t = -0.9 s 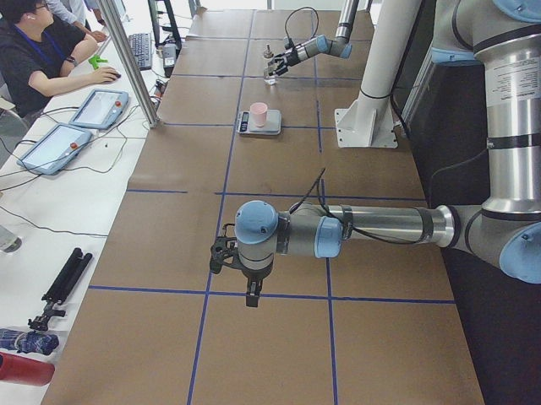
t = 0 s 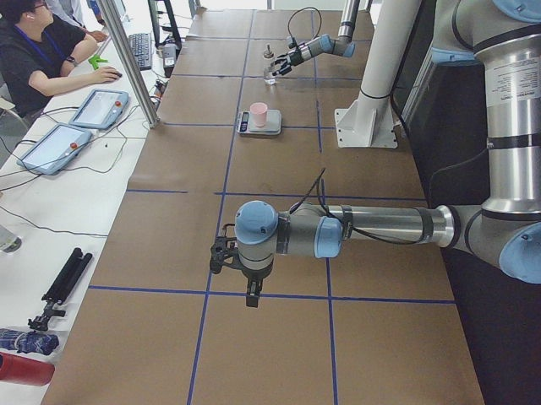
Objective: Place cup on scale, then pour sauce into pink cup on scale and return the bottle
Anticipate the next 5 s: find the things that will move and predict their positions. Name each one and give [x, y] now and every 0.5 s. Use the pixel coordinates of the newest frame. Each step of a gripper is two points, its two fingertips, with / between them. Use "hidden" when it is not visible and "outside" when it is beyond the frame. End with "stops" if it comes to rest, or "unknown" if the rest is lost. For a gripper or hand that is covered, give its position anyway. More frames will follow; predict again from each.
right gripper (far arm): [272, 75]/[270, 65] [276, 70]/[273, 61] [280, 65]/[276, 57] [273, 49]/[269, 41] [262, 29]/[259, 21] [265, 19]/[263, 12] [273, 12]/[272, 7] [278, 8]/[277, 4] stops

